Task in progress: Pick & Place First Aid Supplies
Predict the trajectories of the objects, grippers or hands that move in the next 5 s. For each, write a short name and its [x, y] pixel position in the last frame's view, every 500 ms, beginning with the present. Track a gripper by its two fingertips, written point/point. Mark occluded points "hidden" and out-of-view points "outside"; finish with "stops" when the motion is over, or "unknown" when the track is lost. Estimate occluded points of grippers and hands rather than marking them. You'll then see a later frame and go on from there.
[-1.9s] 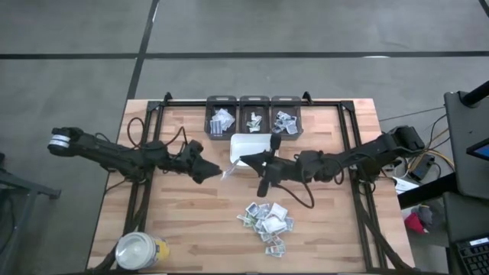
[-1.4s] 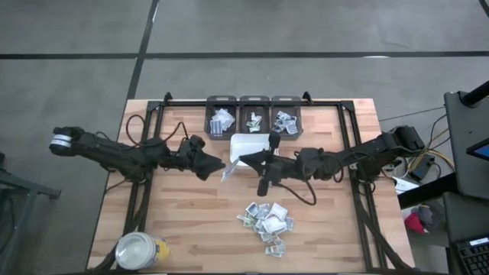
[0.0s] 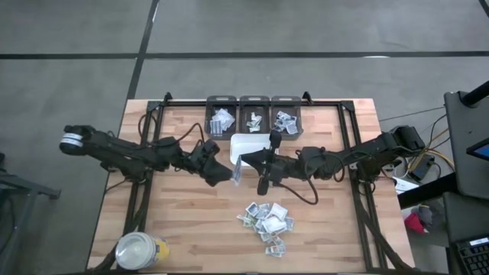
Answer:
blue-striped bandage strip: [237, 171] [237, 171] [238, 171] [240, 167] [241, 151] [233, 132] [226, 124] [223, 122] stops
robot's left gripper: [234, 177]/[231, 172] [237, 175]/[233, 171] [237, 174]/[236, 173] [238, 170]/[238, 170] [237, 160]/[237, 160] [234, 135]/[234, 135] [221, 119]/[221, 119] [221, 119]/[221, 119] [223, 120]/[223, 120] [213, 118]/[218, 120] [220, 131]/[226, 135]
robot's right gripper: [240, 156]/[240, 156] [240, 157]/[240, 157] [240, 156]/[240, 156] [241, 151]/[241, 151] [243, 155]/[245, 148] [267, 159]/[269, 152] [288, 155]/[288, 155] [302, 154]/[302, 154] [302, 157]/[302, 157] [303, 158]/[303, 158] [303, 162]/[303, 162]

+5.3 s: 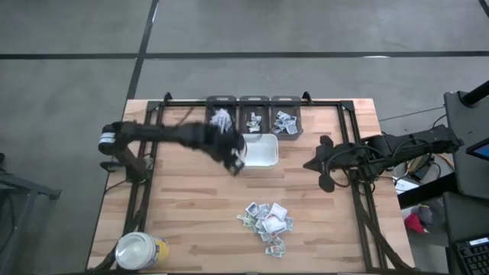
robot's left gripper: [228, 155]/[234, 160] [253, 199]/[256, 207] [248, 197]/[252, 205] [247, 199]/[251, 206] [248, 199]/[252, 206] [247, 202]/[251, 209] [237, 200]/[242, 206] [237, 190]/[243, 196] [237, 189]/[243, 194] [234, 191]/[240, 197] [233, 190]/[240, 194]

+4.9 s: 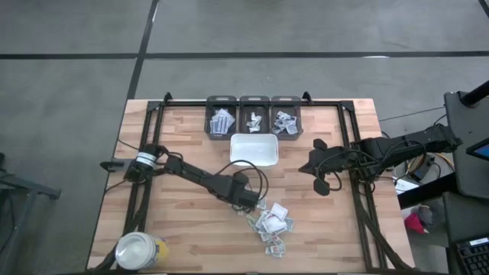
small blue wipe packet: hidden hidden hidden [246, 201] [245, 199] [244, 196] hidden hidden hidden [270, 179] [268, 174]
robot's left gripper: [233, 191]/[240, 196] [233, 189]/[240, 193] [231, 185]/[238, 189] [233, 187]/[240, 190] [232, 189]/[238, 191] [232, 189]/[232, 189] [237, 176]/[237, 176] [261, 178]/[261, 178] [266, 179]/[266, 179] [266, 175]/[266, 175] [263, 169]/[263, 169]
robot's right gripper: [299, 171]/[299, 171] [299, 171]/[299, 171] [299, 171]/[299, 171] [299, 171]/[299, 171] [299, 171]/[299, 171] [299, 171]/[299, 171] [299, 171]/[299, 171] [298, 170]/[298, 170] [297, 170]/[297, 170] [283, 167]/[283, 167] [283, 173]/[283, 172]

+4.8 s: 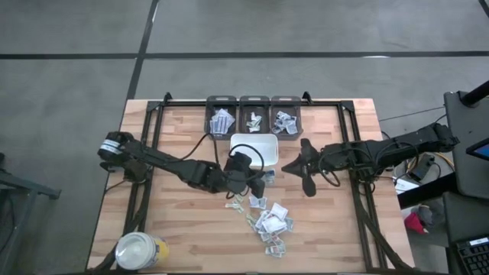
small blue wipe packet: [269, 176] [267, 172] [265, 170] [265, 170] [266, 168] [270, 162] [274, 151] [277, 138] [281, 124] [283, 120] [283, 120]
robot's left gripper: [264, 172]/[264, 172] [263, 166]/[263, 166] [261, 165]/[261, 165] [262, 165]/[262, 165] [261, 165]/[261, 165] [260, 162]/[263, 164] [244, 149]/[251, 154] [218, 140]/[225, 142] [204, 126]/[211, 128] [202, 123]/[209, 125] [211, 128]/[217, 131]
robot's right gripper: [282, 169]/[282, 169] [279, 172]/[279, 168] [271, 170]/[272, 162] [268, 166]/[270, 160] [268, 163]/[269, 163] [270, 162]/[270, 162] [282, 128]/[282, 128] [287, 103]/[287, 103] [284, 114]/[284, 114] stops

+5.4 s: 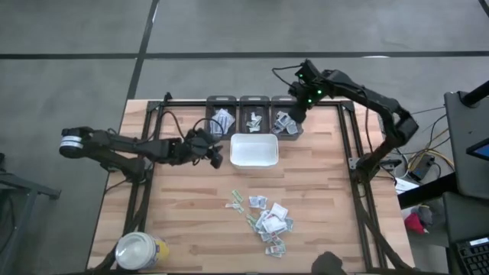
robot's left gripper: [218, 141]/[223, 145] [220, 148]/[225, 153] [222, 157]/[226, 162] [221, 160]/[225, 165] [220, 162]/[224, 168] stops
robot's right gripper: [290, 114]/[292, 111] [296, 133]/[296, 130] [297, 182]/[296, 179] [293, 211]/[292, 209] [279, 215]/[279, 212] [282, 209]/[283, 204] [281, 211]/[282, 204] [281, 209]/[282, 203] [281, 203]/[281, 203] [286, 202]/[286, 202] [289, 199]/[289, 199]

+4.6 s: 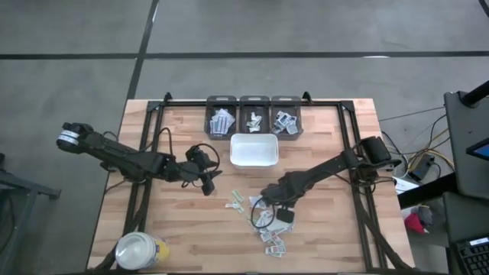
white square packet: [278, 212] [278, 210] [278, 210] [279, 208] [279, 208] [280, 208] [280, 206] [280, 193] [260, 173] [251, 166] [251, 160]
robot's left gripper: [219, 165]/[222, 171] [219, 165]/[222, 171] [219, 165]/[222, 171] [219, 164]/[222, 170] [219, 164]/[222, 171] [220, 165]/[223, 171] [222, 165]/[225, 171] [229, 169]/[230, 174] [230, 167]/[231, 171] [240, 165]/[241, 170] [245, 161]/[247, 167]
robot's right gripper: [287, 201]/[287, 201] [290, 199]/[290, 198] [290, 202]/[291, 196] [291, 202]/[292, 195] [295, 207]/[296, 200] [297, 204]/[298, 199] [298, 200]/[298, 200] [287, 194]/[287, 194] [262, 174]/[262, 174] [252, 165]/[252, 165] [256, 158]/[256, 158]

